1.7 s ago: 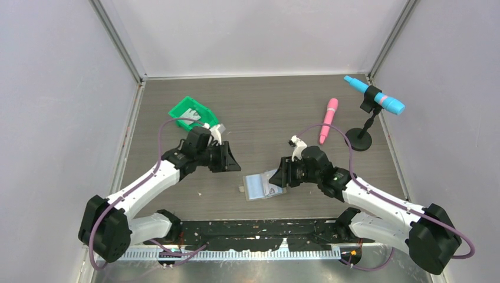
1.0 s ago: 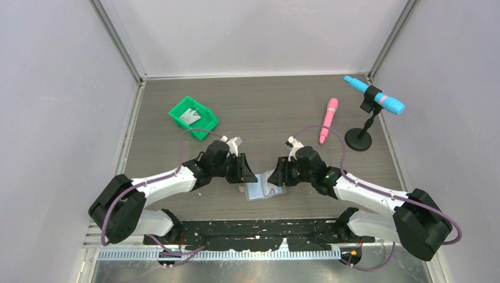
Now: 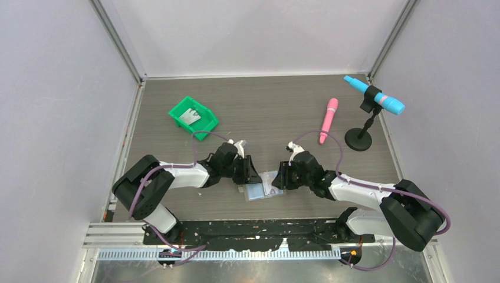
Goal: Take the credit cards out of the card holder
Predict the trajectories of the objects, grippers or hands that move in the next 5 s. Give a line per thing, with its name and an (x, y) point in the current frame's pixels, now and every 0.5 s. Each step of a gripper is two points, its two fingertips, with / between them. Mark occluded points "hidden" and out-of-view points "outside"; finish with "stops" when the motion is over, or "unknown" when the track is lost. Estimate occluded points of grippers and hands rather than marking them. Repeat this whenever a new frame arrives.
white credit card: (270, 183) (270, 183) (270, 183) (270, 183) (266, 183) (260, 183) (257, 181) (258, 177) (258, 177) (257, 184) (256, 200)
robot's left gripper: (257, 181)/(262, 180) (260, 182)/(265, 181) (263, 182)/(267, 181) (266, 182)/(266, 182) (262, 182)/(262, 182) (256, 180)/(256, 180) (251, 179)/(252, 179) (254, 175)/(254, 175) (253, 174)/(253, 174) (244, 176)/(251, 177) (244, 182)/(251, 186)
robot's right gripper: (273, 184)/(279, 183) (273, 184)/(279, 183) (273, 184)/(278, 183) (274, 184)/(279, 184) (275, 185)/(281, 184) (277, 186)/(283, 185) (272, 181)/(280, 180) (263, 181)/(271, 176) (262, 181)/(264, 179) (263, 189)/(263, 188) (263, 203)/(263, 203)

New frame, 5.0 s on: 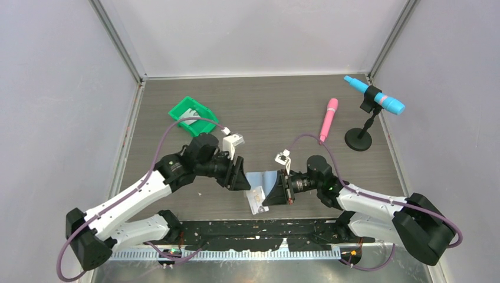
white credit card: (256, 200) (253, 206) (253, 206) (253, 206) (253, 206) (250, 199) (229, 170) (208, 141) (190, 116) stops
robot's left gripper: (244, 183)/(251, 187) (250, 189)/(254, 192) (251, 192)/(253, 194) (251, 195)/(253, 196) (251, 196)/(252, 196) (247, 188)/(247, 188) (211, 142)/(212, 142) (181, 121)/(181, 120) (180, 109)/(181, 108) stops
robot's right gripper: (263, 204)/(263, 203) (259, 209)/(259, 209) (259, 209)/(259, 209) (259, 209)/(259, 209) (259, 209)/(259, 209) (258, 207)/(260, 196) (260, 196)/(268, 184) (260, 196)/(269, 184) (258, 194)/(268, 182) (257, 184)/(268, 173) (258, 182)/(270, 171)

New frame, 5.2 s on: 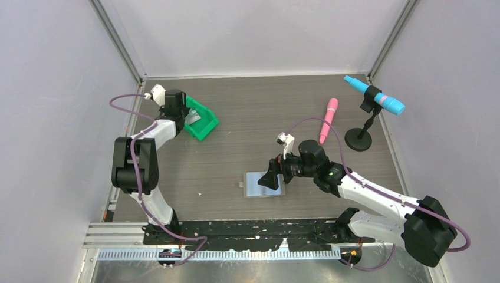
robot's left gripper: (181, 109)/(181, 108) (180, 108)/(182, 106) (180, 111)/(182, 108) (185, 103)/(190, 99) (214, 155)/(224, 153) (232, 181)/(242, 181) (238, 185)/(245, 184) (244, 186)/(244, 186) stops
robot's right gripper: (259, 182)/(270, 171) (260, 180)/(272, 169) (262, 180)/(274, 169) (264, 179)/(279, 172) (267, 179)/(282, 178) (270, 178)/(285, 176) (271, 178)/(287, 178) (269, 180)/(284, 179) (257, 187)/(273, 185) (254, 190)/(269, 188) (256, 189)/(268, 186)

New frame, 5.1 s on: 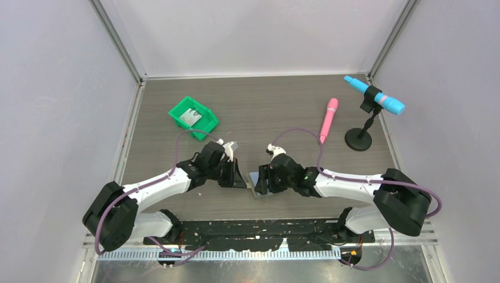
robot's right gripper: (256, 188)/(268, 186) (258, 187)/(270, 184) (255, 189)/(270, 186) (256, 189)/(267, 187) (259, 186)/(270, 184) (266, 187)/(277, 184) (273, 181)/(285, 179) (254, 187)/(268, 183) (253, 193)/(265, 190) stops

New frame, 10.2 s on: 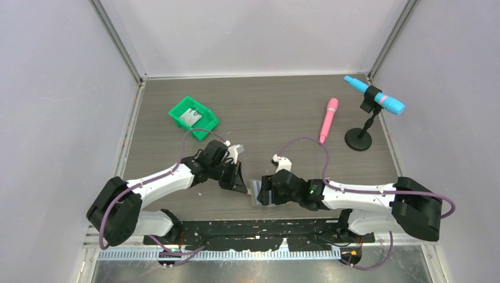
card holder with blue sleeves: (270, 192) (268, 193) (268, 193) (268, 192) (266, 192) (264, 193) (264, 193) (265, 194) (264, 194) (263, 195) (261, 196)
robot's left gripper: (246, 191)/(247, 191) (245, 193)/(245, 193) (245, 192)/(246, 192) (245, 193)/(245, 193) (243, 193)/(244, 193) (238, 189)/(242, 189) (248, 188)/(252, 189) (249, 181)/(254, 182) (259, 186)/(263, 186) (258, 192)/(262, 193) (260, 192)/(264, 192)
robot's right gripper: (258, 198)/(273, 195) (258, 197)/(270, 195) (256, 201)/(266, 199) (260, 199)/(271, 197) (268, 196)/(279, 194) (281, 192)/(293, 190) (267, 186)/(277, 184) (269, 185)/(277, 185) (272, 187)/(279, 187) (271, 189)/(276, 189) (270, 190)/(276, 190)

